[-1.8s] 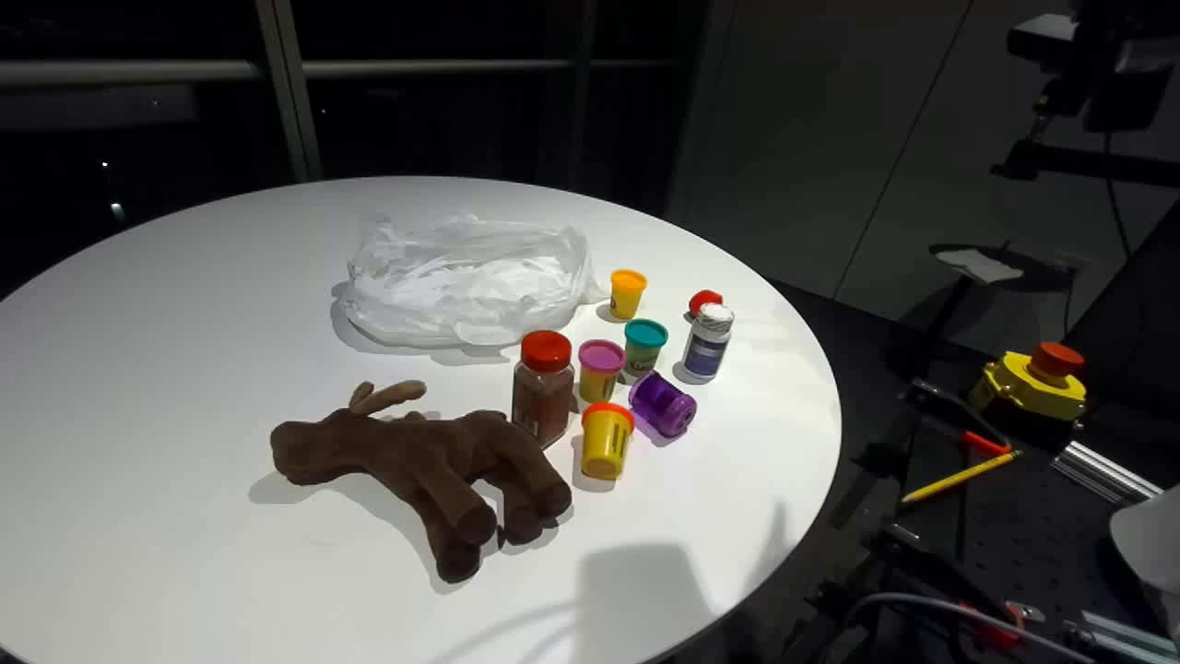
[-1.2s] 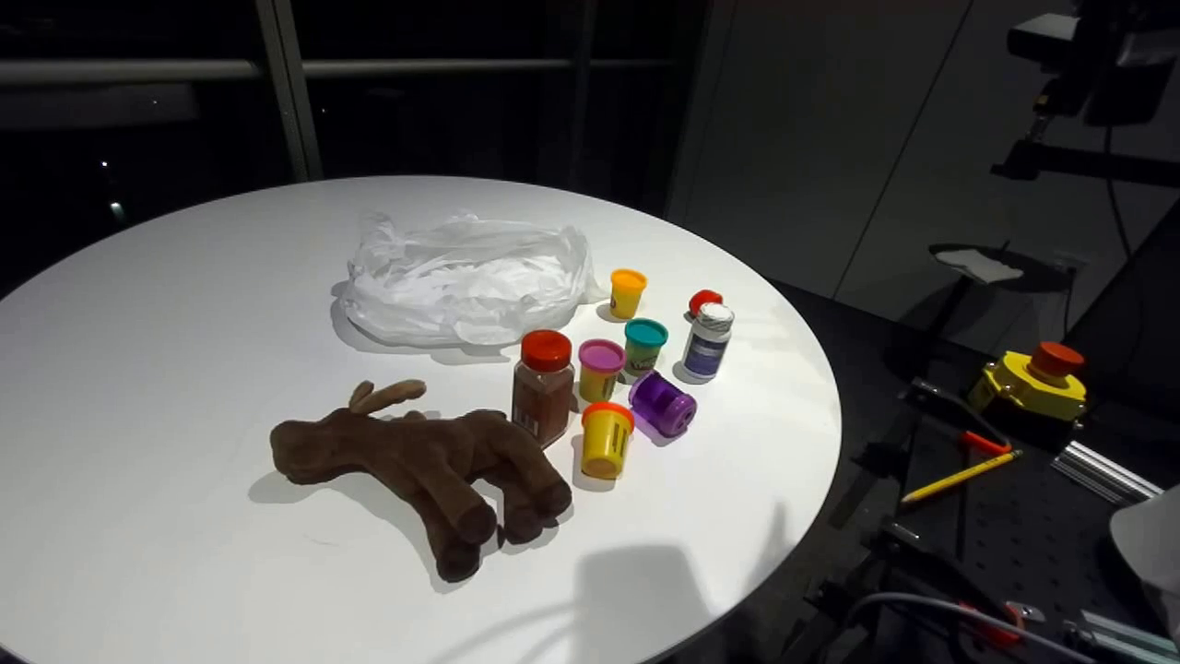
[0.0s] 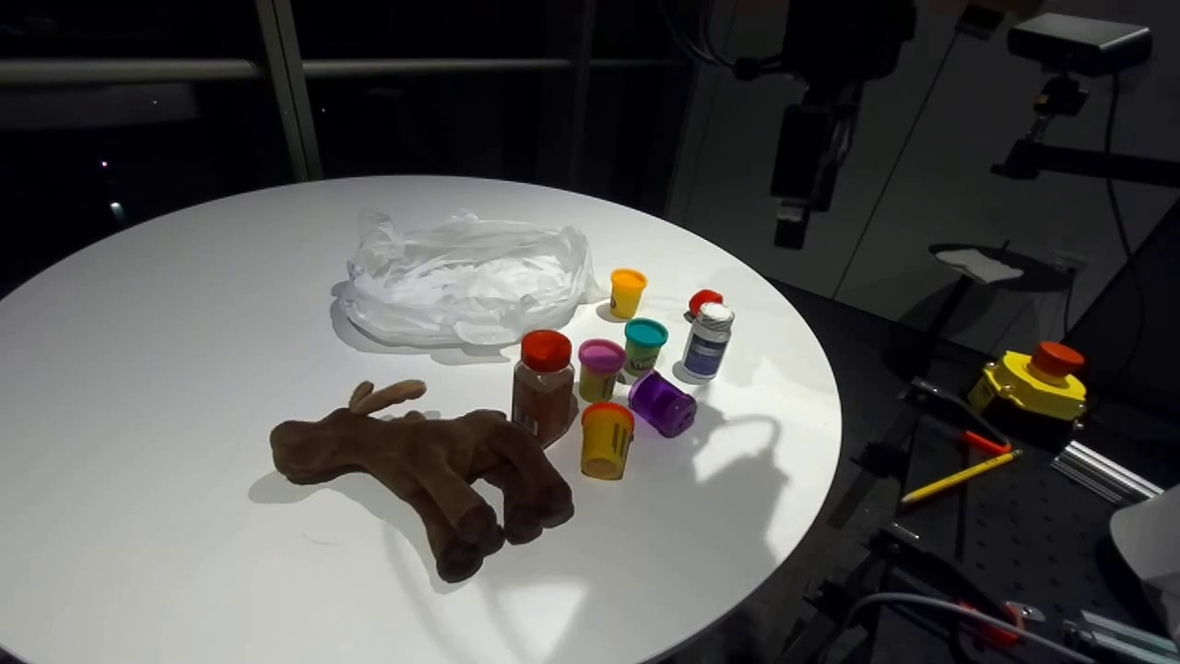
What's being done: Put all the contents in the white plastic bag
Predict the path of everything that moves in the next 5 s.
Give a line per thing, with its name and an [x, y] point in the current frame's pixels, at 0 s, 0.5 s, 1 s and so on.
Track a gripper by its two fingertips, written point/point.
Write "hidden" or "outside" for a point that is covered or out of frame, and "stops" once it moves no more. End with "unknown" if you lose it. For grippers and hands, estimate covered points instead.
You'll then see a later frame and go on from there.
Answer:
small yellow-orange play dough tub: [627, 293] [627, 293] [627, 293] [627, 293] [628, 293] [631, 285] [609, 248] [588, 210] [559, 229] [541, 261] [553, 267]
gripper: [815, 208]/[791, 244] [744, 257]/[711, 288] [705, 274]/[666, 302] [677, 265]/[633, 288] [667, 273]/[622, 293] [649, 273]/[625, 282] [654, 254]/[630, 262] [622, 168]/[592, 174] [568, 236]/[539, 245] [555, 239]/[527, 248] [570, 250]/[543, 260]

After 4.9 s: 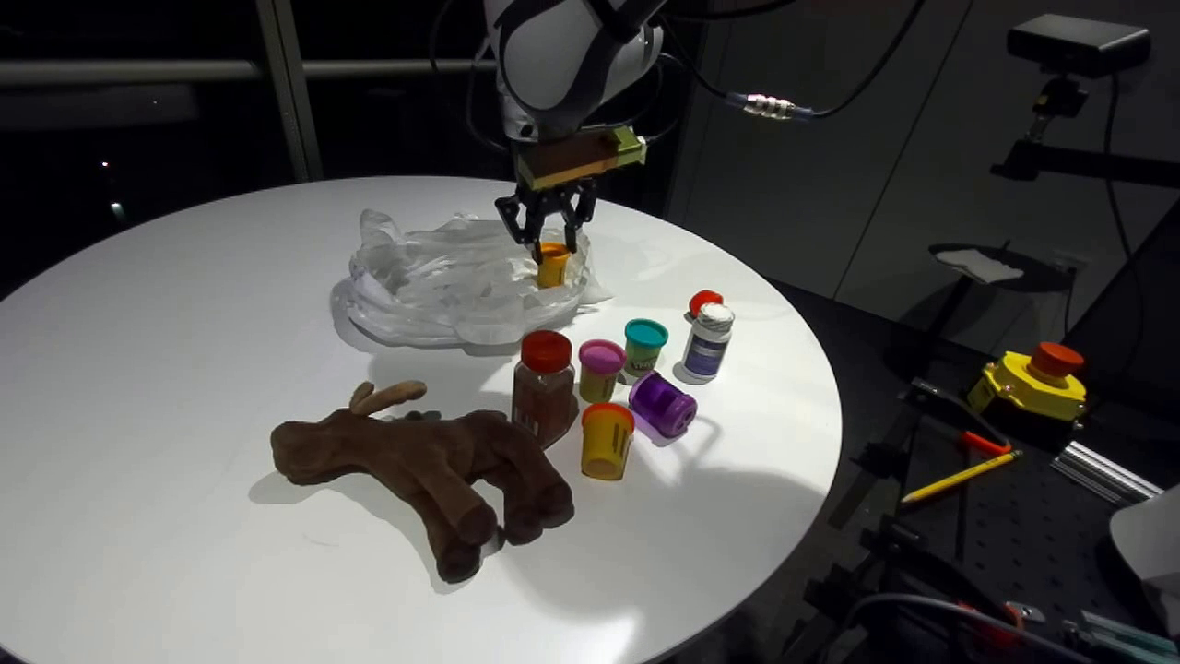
small yellow-orange play dough tub: [551, 267] [563, 264] [589, 275] [600, 281] stops
small red toy fruit: [706, 304] [706, 304] [706, 304] [706, 304] [706, 304] [706, 304] [706, 304] [706, 304] [706, 304] [711, 304] [689, 264]
white plastic bag: [468, 282] [482, 277] [506, 293] [518, 301] stops
gripper: [569, 250]/[542, 260] [580, 248]/[553, 256] [603, 258]/[577, 269] [621, 248]/[576, 265] [642, 183]/[586, 198] [739, 219]/[697, 234] [753, 271]/[710, 283] [741, 281]/[695, 293] [740, 294]/[693, 307] [724, 309]/[694, 318] [725, 296]/[701, 303]

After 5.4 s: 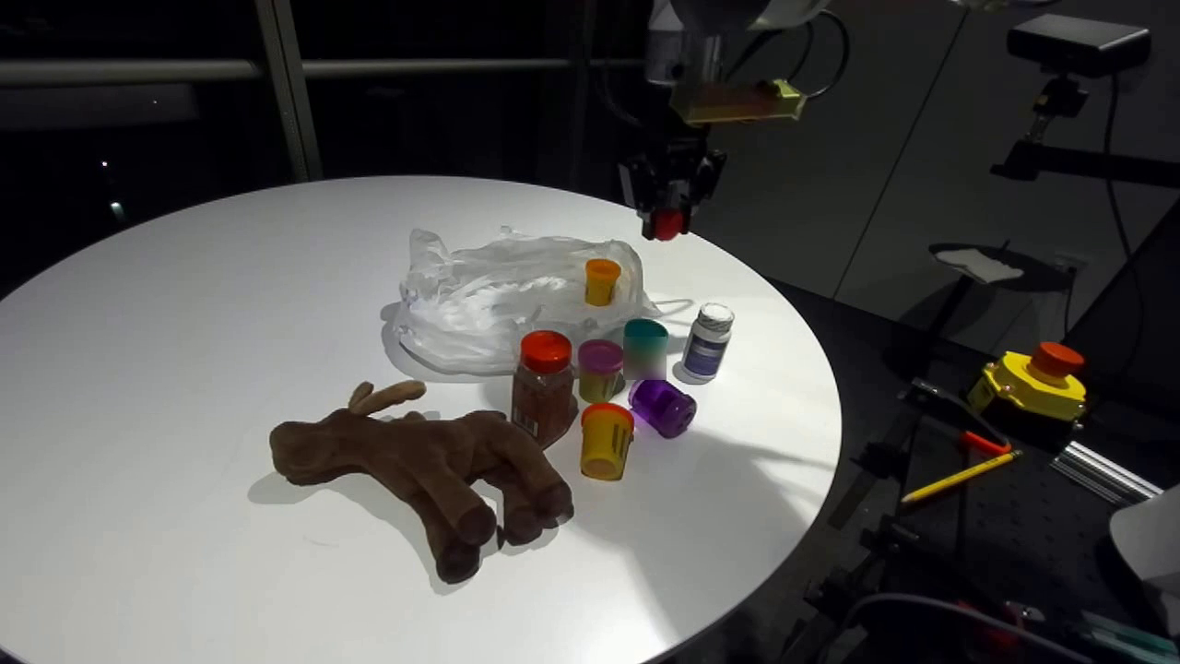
small red toy fruit: [666, 223] [566, 265] [533, 304] stops
gripper: [678, 233]/[652, 238] [581, 276]/[551, 283] [551, 311]/[523, 320] [566, 245]/[507, 257] [645, 181]/[582, 193] [752, 204]/[709, 222] [773, 289]/[739, 319] [764, 302]/[731, 337] [761, 315]/[725, 349] [742, 312]/[703, 342] [727, 320]/[703, 337]

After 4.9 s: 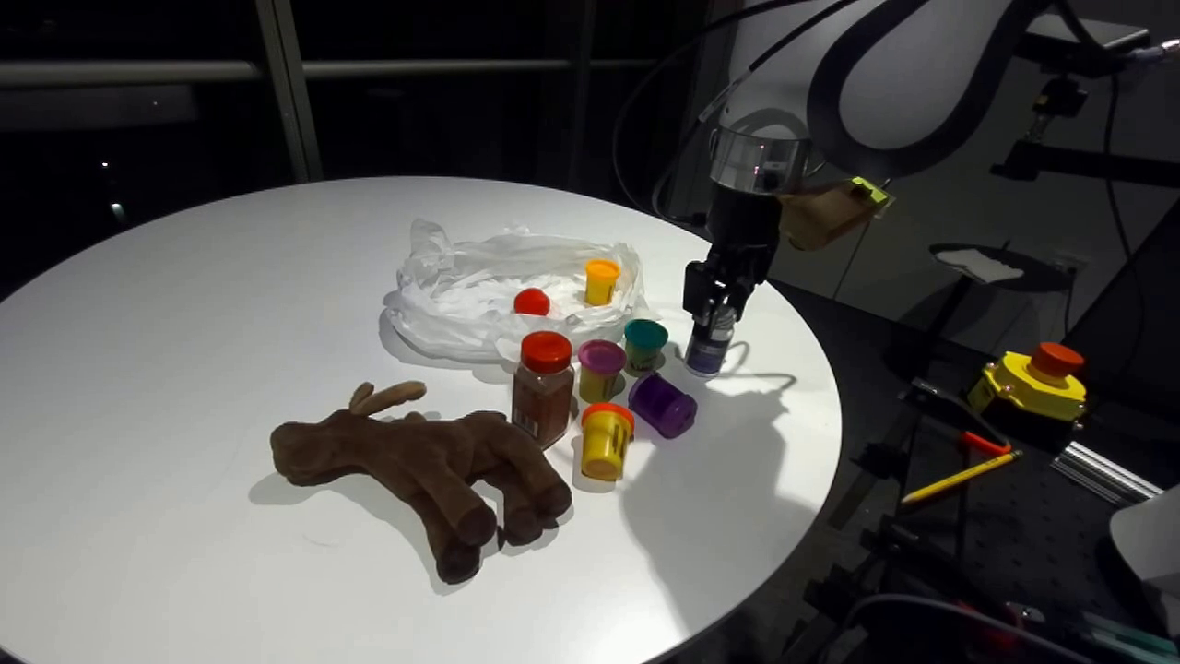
white pill bottle with blue label: [710, 338] [698, 295] [662, 254] [617, 274] [592, 285] [586, 288] stops
gripper: [730, 318]/[702, 337] [717, 301]/[695, 312] [671, 198]/[644, 205] [621, 248]/[594, 256] [604, 276]/[576, 285] [595, 264]/[566, 271] [601, 284]/[573, 293] [606, 217]/[545, 234] [655, 183]/[584, 202] [606, 272]/[530, 300] [593, 322]/[526, 367]

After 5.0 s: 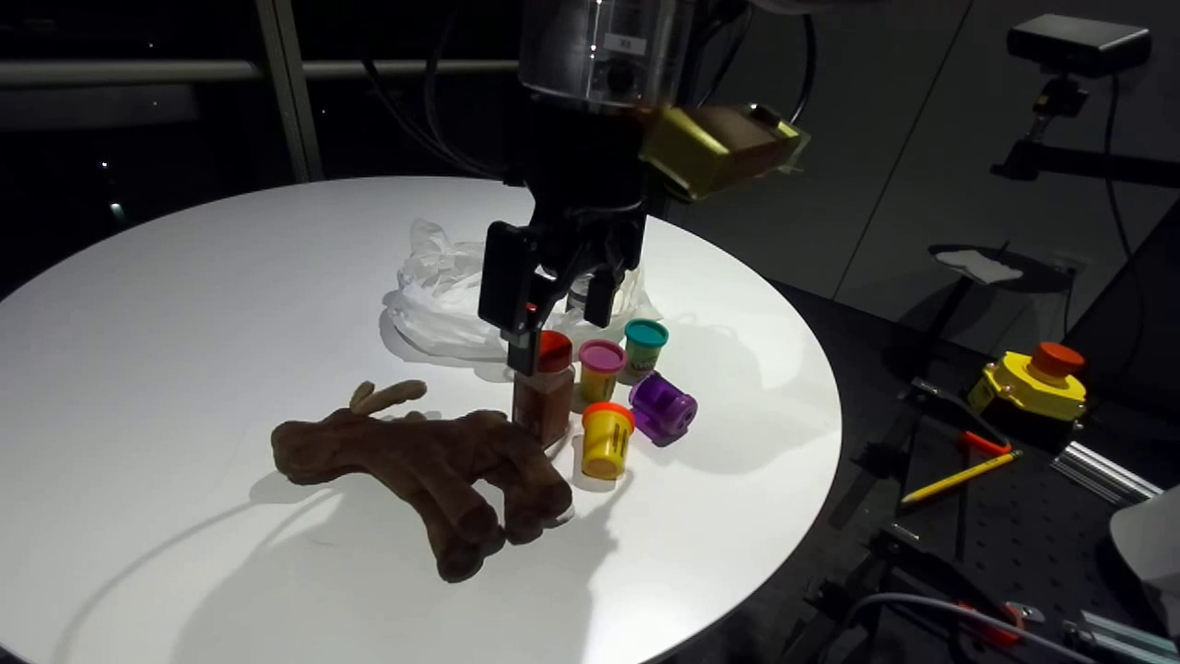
spice jar with red lid: [542, 389] [542, 389] [542, 389] [541, 371] [540, 340] [526, 296] [476, 234] [467, 262] [472, 283] [489, 304] [511, 313]
gripper: [593, 322]/[526, 367] [593, 319]/[537, 366] [597, 340]/[543, 388] [580, 335]/[527, 375] [559, 348]/[532, 367] [537, 245]/[503, 258] [492, 199]/[455, 206] [483, 234]/[447, 239] [487, 255]/[452, 260] [500, 280]/[467, 287] [532, 292]/[500, 301]

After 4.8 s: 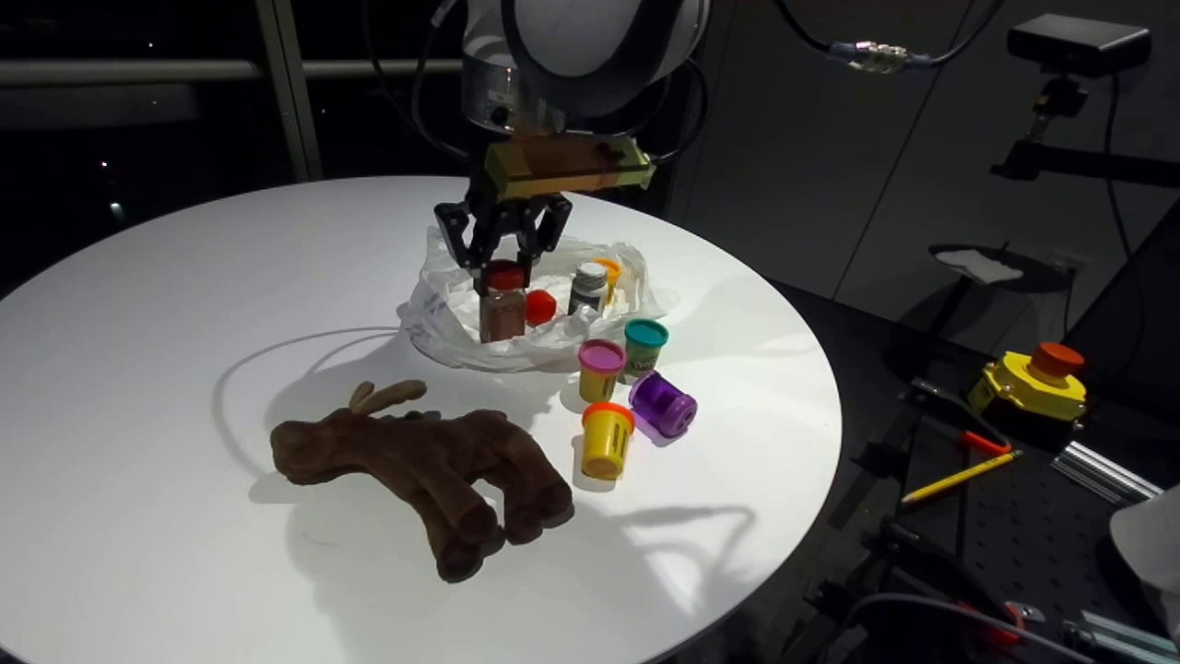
purple plastic jar: [662, 404] [662, 404] [662, 404] [662, 404] [662, 404] [662, 404] [662, 404] [662, 404] [662, 404] [664, 401] [683, 354]
gripper: [518, 284]/[486, 292] [545, 283]/[494, 298] [594, 192]/[518, 210] [746, 244]/[690, 277] [754, 357]/[715, 404] [721, 377]/[683, 423] [710, 378]/[671, 424] [708, 378]/[669, 424] [690, 380]/[650, 421] [685, 409]/[659, 439] [703, 373]/[683, 395]

